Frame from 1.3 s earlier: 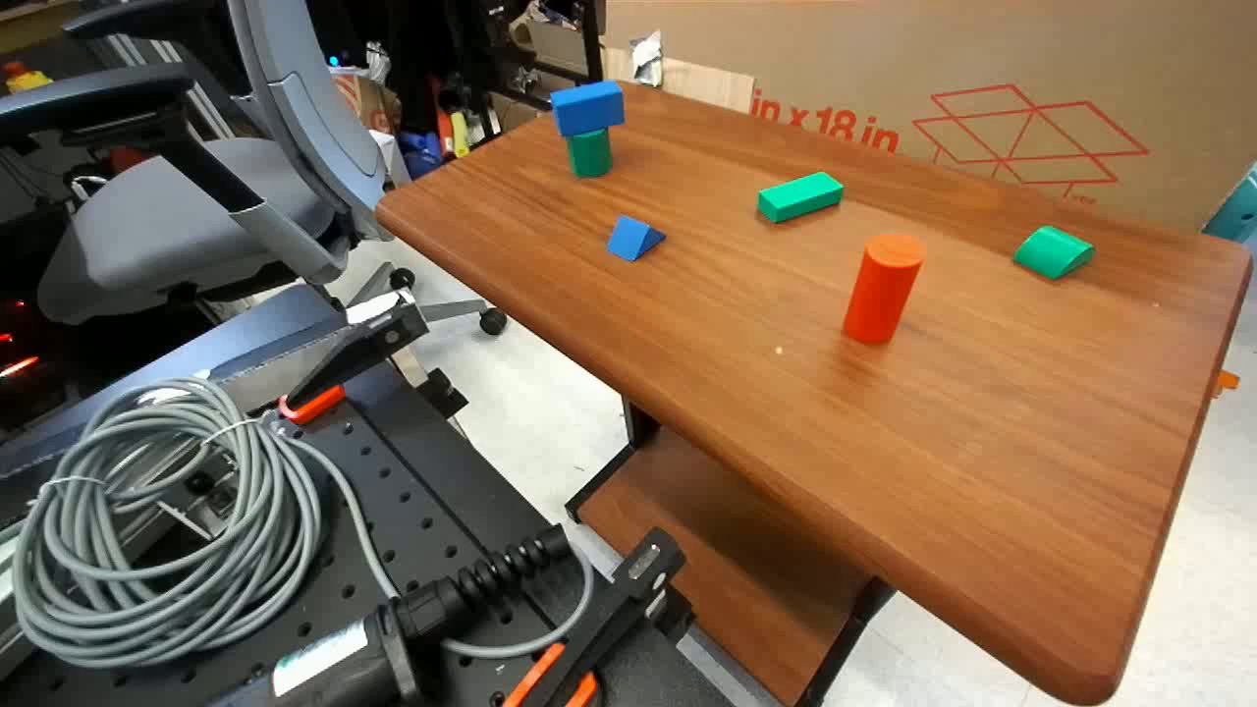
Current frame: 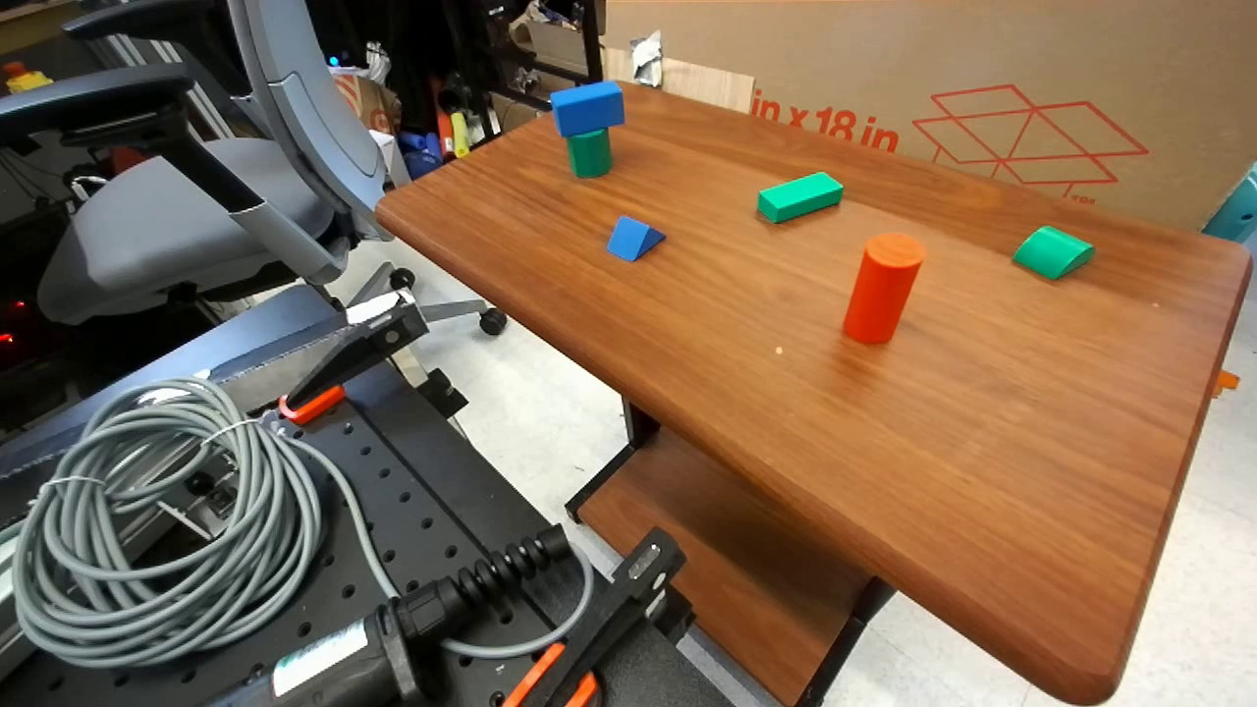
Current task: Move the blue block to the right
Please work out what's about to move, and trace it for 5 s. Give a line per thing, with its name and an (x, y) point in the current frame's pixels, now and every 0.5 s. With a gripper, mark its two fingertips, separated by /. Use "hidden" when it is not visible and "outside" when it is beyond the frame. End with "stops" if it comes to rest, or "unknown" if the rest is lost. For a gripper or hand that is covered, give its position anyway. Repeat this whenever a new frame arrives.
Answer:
blue rectangular block: (587, 108) (587, 108) (587, 108) (587, 108) (587, 108) (587, 108) (587, 108) (587, 98) (586, 87) (588, 77) (600, 70)
gripper: outside outside outside outside outside (576, 47)/(545, 17) (585, 86)/(556, 57) (591, 105)/(567, 80) (586, 103)/(576, 92) (582, 67)/(571, 56) (554, 46)/(544, 36)

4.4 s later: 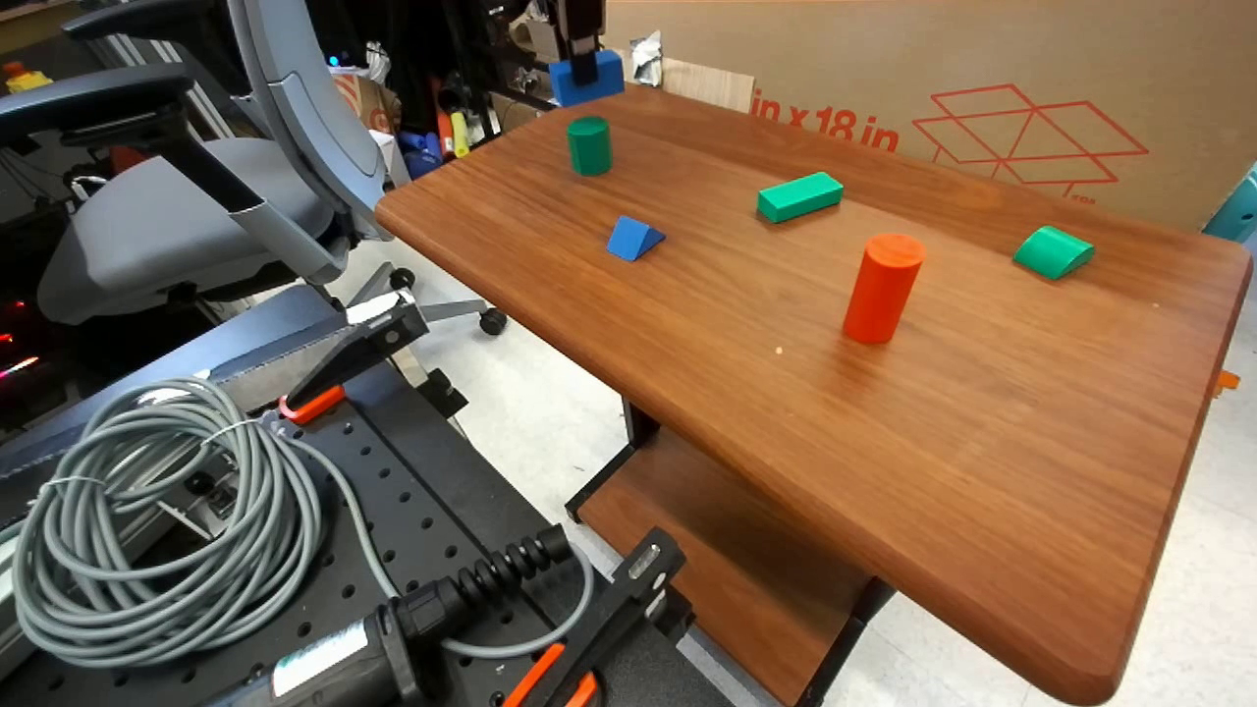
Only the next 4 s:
blue rectangular block: (585, 79) (597, 71) (609, 64) (676, 133) (724, 219) (756, 283) (773, 301) (760, 285) (760, 285)
gripper: (586, 78)/(575, 68) (555, 44)/(545, 34) (597, 65)/(588, 52) (698, 128)/(687, 108) (707, 237)/(696, 212) (763, 308)/(752, 281) (762, 309)/(749, 280) (709, 137)/(670, 94) outside

